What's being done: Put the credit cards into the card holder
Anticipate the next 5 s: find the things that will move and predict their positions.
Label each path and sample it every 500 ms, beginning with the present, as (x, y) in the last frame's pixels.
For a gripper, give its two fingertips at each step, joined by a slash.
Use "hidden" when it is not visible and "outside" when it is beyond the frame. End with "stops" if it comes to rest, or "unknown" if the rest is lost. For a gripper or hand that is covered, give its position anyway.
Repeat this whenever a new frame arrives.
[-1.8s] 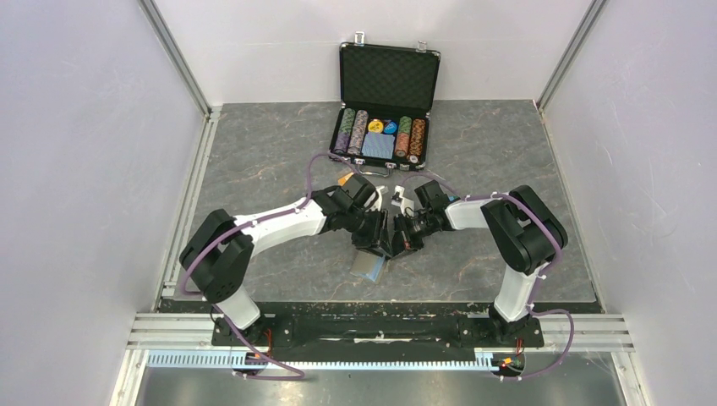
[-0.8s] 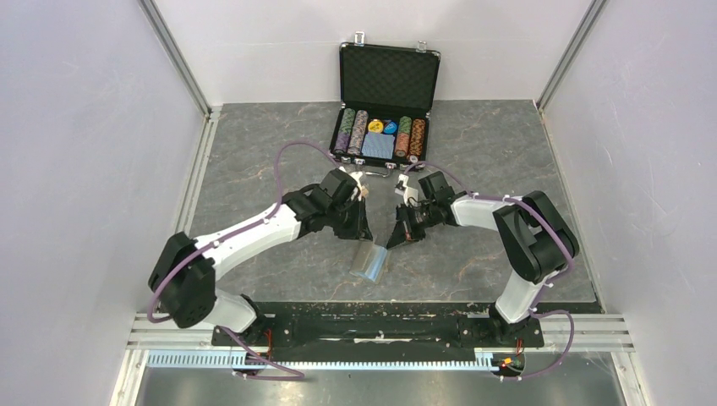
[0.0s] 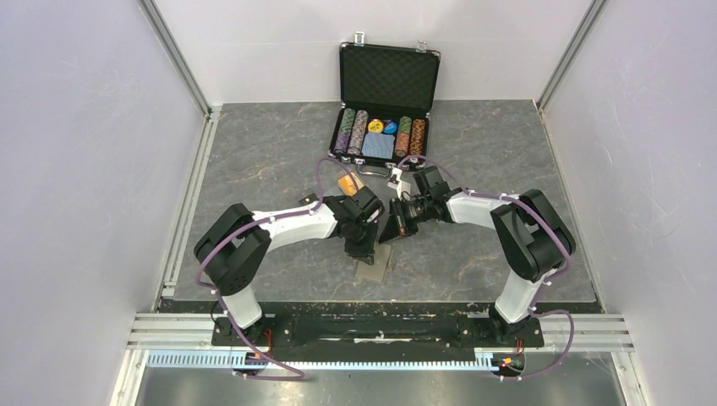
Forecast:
robot's left gripper: (373, 262)/(373, 262) (382, 253)/(391, 254) (386, 260)/(391, 261) (388, 260)/(388, 260) (382, 258)/(382, 258) (377, 256)/(377, 256) (377, 257)/(377, 257) (375, 260)/(375, 260) stops
robot's right gripper: (379, 241)/(379, 241) (382, 252)/(382, 252) (383, 252)/(383, 252) (383, 252)/(383, 252) (383, 252)/(383, 252) (383, 252)/(383, 252) (383, 252)/(383, 252) (383, 252)/(383, 252) (386, 254)/(386, 254) (379, 259)/(379, 259) (378, 258)/(378, 258)

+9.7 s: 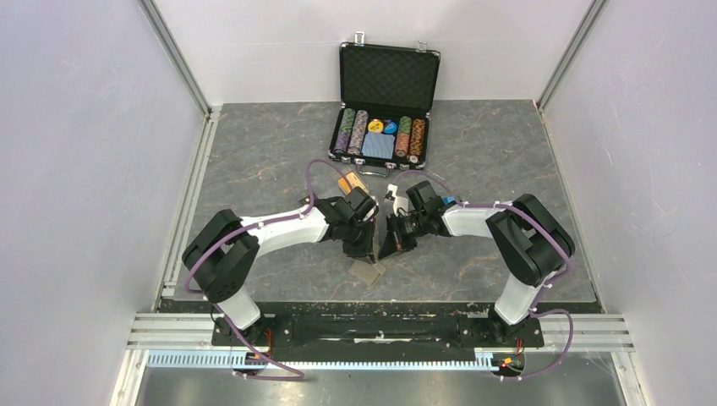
robot's left gripper: (374, 261)/(374, 261) (374, 260)/(374, 260) (374, 262)/(374, 262) (375, 264)/(375, 264) (373, 265)/(373, 265) (373, 264)/(373, 264) (374, 264)/(374, 264) (375, 265)/(375, 265) (370, 246)/(389, 245) (320, 188)/(336, 173) (262, 194)/(282, 176)
robot's right gripper: (380, 257)/(380, 257) (382, 258)/(382, 258) (383, 258)/(383, 258) (383, 260)/(383, 260) (378, 264)/(378, 264) (376, 259)/(376, 259) (378, 266)/(378, 266) (379, 268)/(379, 268) (383, 251)/(387, 250) (409, 195)/(430, 197) (438, 191)/(465, 196)

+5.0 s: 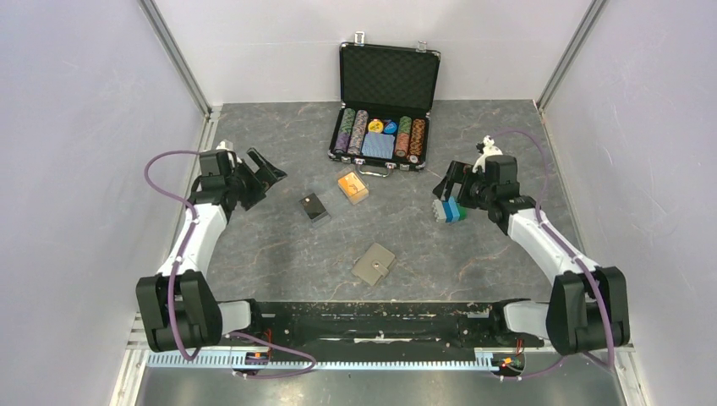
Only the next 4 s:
robot's left gripper: (266, 193)/(284, 174) (244, 196)/(269, 183) (244, 202)/(271, 194) (252, 189)/(279, 185) (254, 195)/(282, 192) stops
robot's right gripper: (435, 190)/(461, 196) (469, 221)/(499, 227) (480, 213)/(512, 216) (482, 201)/(516, 205) stops

